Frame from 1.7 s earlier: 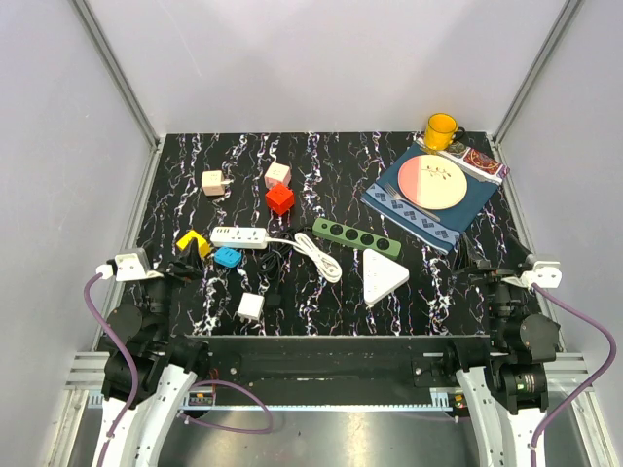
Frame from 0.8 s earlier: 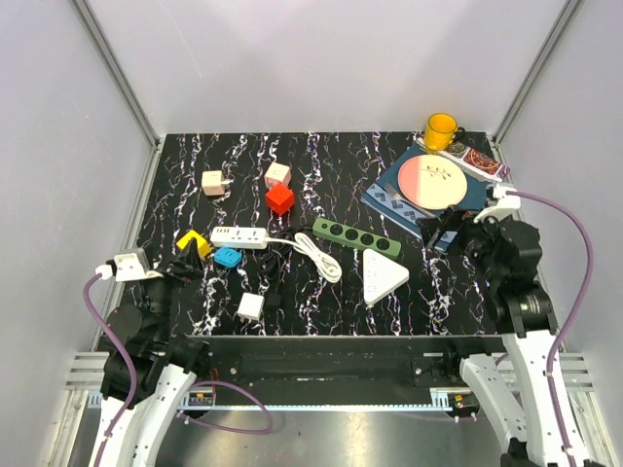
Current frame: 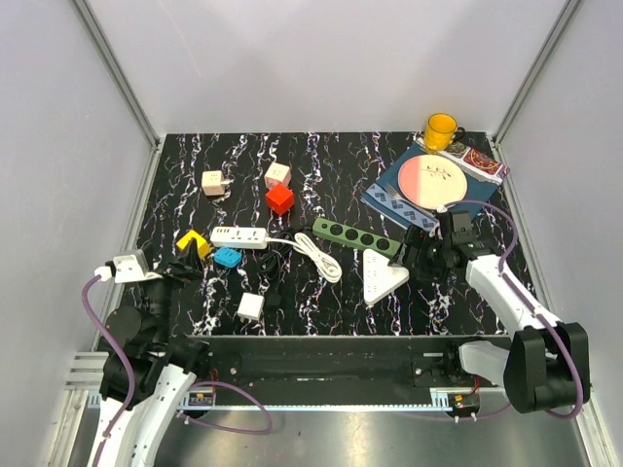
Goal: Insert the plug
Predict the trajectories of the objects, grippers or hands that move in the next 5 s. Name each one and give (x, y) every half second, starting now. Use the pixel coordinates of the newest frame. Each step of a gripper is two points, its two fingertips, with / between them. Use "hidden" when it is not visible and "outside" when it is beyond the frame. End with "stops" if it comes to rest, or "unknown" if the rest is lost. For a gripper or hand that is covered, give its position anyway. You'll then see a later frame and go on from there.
yellow cube plug adapter: (193, 244) (193, 244) (193, 244) (193, 244) (195, 247) (198, 249) (195, 249) (198, 248) (225, 230) (263, 219) (299, 231)
white triangular power strip: (381, 275) (371, 274) stops
robot's left gripper: (154, 243)/(193, 237) (154, 243)/(193, 237) (155, 243)/(193, 237) (160, 241)/(198, 236) (194, 248)/(229, 240) (173, 247)/(203, 230) (176, 250)/(204, 234) (185, 246)/(203, 237) (201, 220)/(221, 213) (250, 217)/(268, 220) (292, 225)/(308, 238)
robot's right gripper: (389, 263)/(415, 276) (369, 274)/(397, 282) (367, 260)/(396, 261) (367, 256)/(397, 256) (367, 259)/(396, 258) (366, 262)/(393, 260) (364, 262)/(391, 260) (364, 262)/(392, 259) (359, 258)/(383, 258) (332, 247)/(349, 252) (323, 233)/(337, 246)

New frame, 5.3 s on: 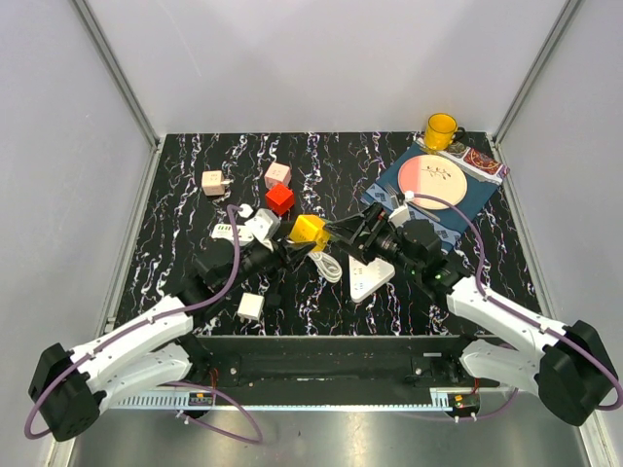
yellow cube plug adapter: (310, 233) (316, 235) (316, 234) (315, 236) (326, 234) (326, 234) (319, 233) (315, 229) (313, 228) (301, 230) (276, 239)
robot's left gripper: (300, 224)/(316, 240) (308, 226)/(323, 243) (310, 226)/(325, 244) (302, 226)/(324, 248) (266, 200)/(296, 200) (294, 218)/(314, 207) (302, 222)/(319, 211) (308, 228)/(323, 216) (309, 226)/(319, 218) (302, 229)/(315, 225) (254, 227)/(273, 235)
robot's right gripper: (326, 227)/(336, 242) (324, 223)/(335, 238) (315, 235)/(330, 242) (315, 241)/(328, 242) (323, 245)/(337, 233) (323, 251)/(334, 230) (318, 246)/(327, 224) (313, 243)/(322, 220) (311, 242)/(320, 219) (313, 249)/(330, 219) (357, 247)/(385, 247)

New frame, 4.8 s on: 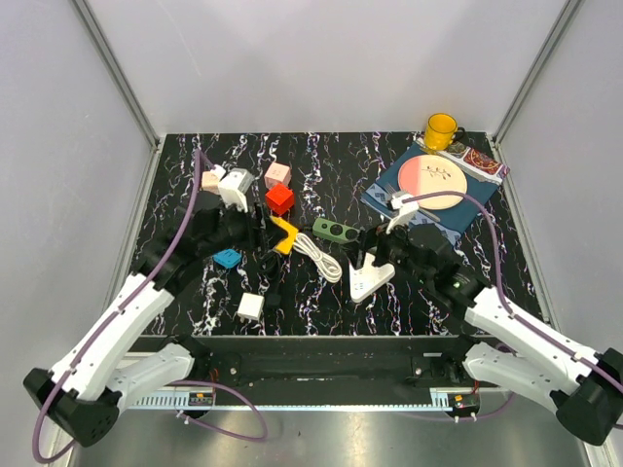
yellow cube plug adapter: (280, 235) (265, 246) (262, 251) (279, 250) (294, 256) (305, 262) (310, 267) (315, 269) (320, 269) stops
white triangular power strip: (367, 273) (367, 273) (364, 272) (357, 268) (340, 277) (335, 283) (342, 284) stops
coiled white cable: (316, 256) (316, 256) (316, 256) (315, 256) (300, 267) (291, 274) stops
robot's left gripper: (269, 227)/(287, 231) (247, 236)/(267, 245) (247, 240)/(265, 252) (273, 239)/(288, 255) (296, 243)/(308, 261) (301, 250)/(314, 267) (306, 257)/(319, 271) (313, 253)/(326, 268) (318, 255)/(331, 270) stops
robot's right gripper: (341, 244)/(369, 233) (378, 259)/(400, 273) (375, 262)/(389, 278) (373, 264)/(378, 268) (348, 262)/(354, 265) (350, 272)/(355, 274) (350, 270)/(365, 276) (355, 262)/(376, 265) (361, 259)/(382, 261) stops

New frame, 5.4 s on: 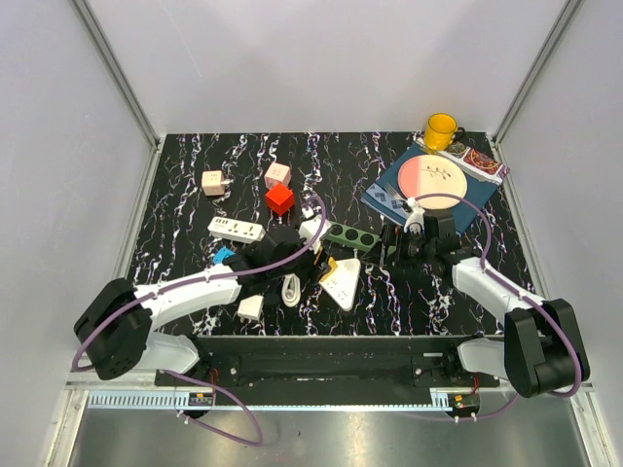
white triangular power strip: (342, 281) (342, 281) (342, 280) (344, 276) (348, 272) (350, 270) (351, 270) (352, 270) (355, 272) (361, 269) (368, 269)
robot's left gripper: (316, 253)/(331, 266) (314, 252)/(329, 265) (313, 257)/(328, 270) (312, 257)/(329, 268) (317, 255)/(335, 263) (323, 252)/(342, 260) (322, 254)/(341, 261) (323, 255)/(342, 261) (324, 261)/(344, 266) (329, 261)/(349, 265) (335, 258)/(355, 262)
robot's right gripper: (362, 259)/(384, 261) (362, 258)/(384, 261) (362, 258)/(384, 261) (362, 259)/(383, 261) (357, 266)/(373, 272) (355, 270)/(362, 274) (356, 269)/(362, 273) (357, 267)/(363, 272) (362, 271)/(368, 276) (366, 268)/(372, 272) (369, 263)/(377, 269)

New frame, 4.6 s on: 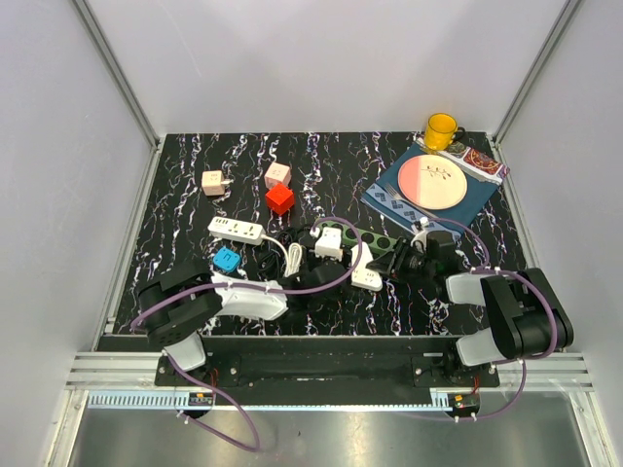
white triangular power strip: (362, 269) (370, 269) (380, 275) (376, 274) (359, 270) (355, 270) stops
robot's left gripper: (330, 260)/(351, 264) (339, 258)/(359, 262) (351, 261)/(371, 267) (344, 260)/(364, 268) (330, 253)/(349, 262) (314, 257)/(341, 270) (315, 250)/(340, 260) (320, 253)/(343, 264) (324, 257)/(341, 265) (325, 259)/(343, 268) (321, 255)/(345, 266)
robot's right gripper: (367, 266)/(373, 271) (368, 262)/(381, 270) (379, 263)/(400, 273) (384, 265)/(407, 274) (379, 269)/(402, 276) (379, 271)/(402, 276) (371, 273)/(393, 279) (365, 275)/(383, 281) (364, 276)/(372, 279) (365, 277)/(370, 279) (361, 270)/(376, 273)

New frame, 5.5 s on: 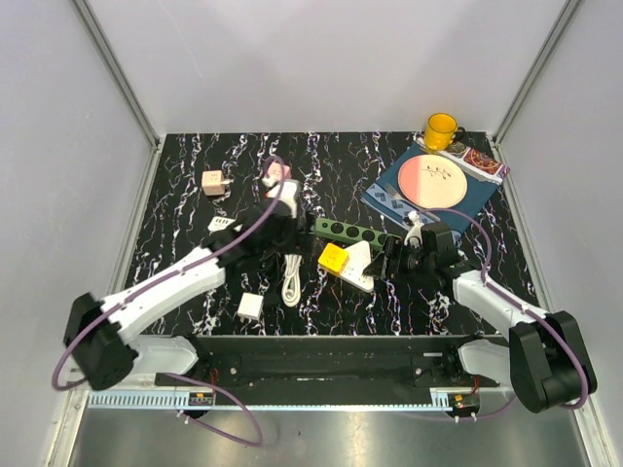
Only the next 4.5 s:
yellow cube plug adapter: (333, 259) (333, 259) (333, 259) (329, 257) (316, 254) (316, 254) (316, 254) (306, 252) (286, 248) (284, 249)
white triangular power strip: (354, 268) (354, 268) (354, 268) (350, 266) (339, 264) (339, 264) (339, 264) (329, 261) (308, 256) (308, 253)
white rectangular power strip: (236, 230) (236, 230) (236, 230) (236, 230) (236, 230) (236, 230) (236, 230) (232, 226) (226, 218) (228, 215)
coiled white cable: (291, 274) (291, 274) (291, 274) (291, 274) (291, 274) (291, 274) (291, 274) (283, 272) (265, 268) (261, 268)
robot's left gripper: (283, 232)/(316, 238) (222, 245)/(257, 243) stops
robot's right gripper: (364, 272)/(381, 276) (364, 272)/(383, 276) (363, 276)/(382, 280) (348, 276)/(367, 278) (338, 270)/(358, 271) (352, 262)/(376, 260) (347, 261)/(372, 258) (328, 272)/(349, 268) (302, 254)/(326, 244) (355, 220)/(383, 216)

